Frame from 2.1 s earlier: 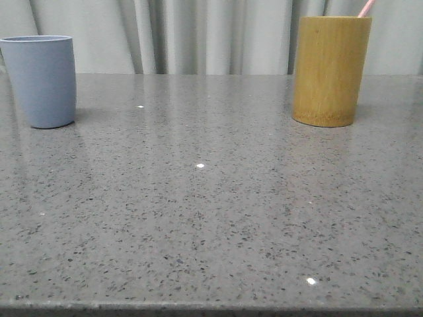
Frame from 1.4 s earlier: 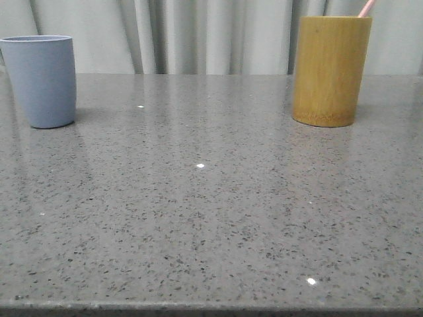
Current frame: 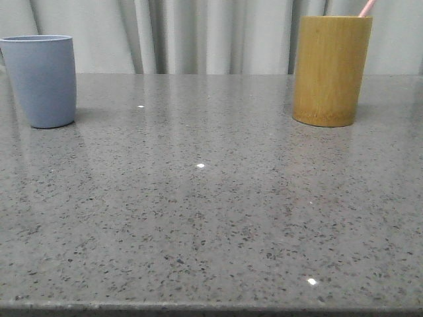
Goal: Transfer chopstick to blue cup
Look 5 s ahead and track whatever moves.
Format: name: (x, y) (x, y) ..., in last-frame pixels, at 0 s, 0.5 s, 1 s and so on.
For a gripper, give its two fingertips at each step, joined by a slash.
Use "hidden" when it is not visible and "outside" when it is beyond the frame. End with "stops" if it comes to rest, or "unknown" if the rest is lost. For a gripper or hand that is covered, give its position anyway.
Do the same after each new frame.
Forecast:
blue cup: (42, 81) (42, 81) (42, 81) (55, 73) (89, 54) (150, 70) (167, 81) (170, 82) (173, 84) stops
left gripper: outside outside outside (15, 53)/(48, 51) (51, 42)/(63, 39) (116, 57)/(125, 54) (135, 68)/(144, 65) (134, 67)/(155, 64) (125, 36)/(169, 31) outside outside

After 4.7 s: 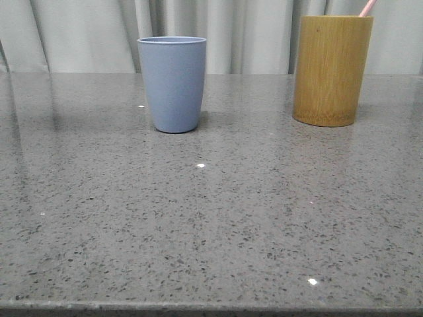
pink chopstick: (354, 29) (354, 29) (354, 29) (354, 29) (354, 29) (353, 27) (348, 16) (342, 5) (267, 7) (191, 12) (183, 25)
bamboo holder: (330, 71) (330, 71) (330, 71) (330, 71) (330, 71) (332, 71) (343, 70) (353, 69) stops

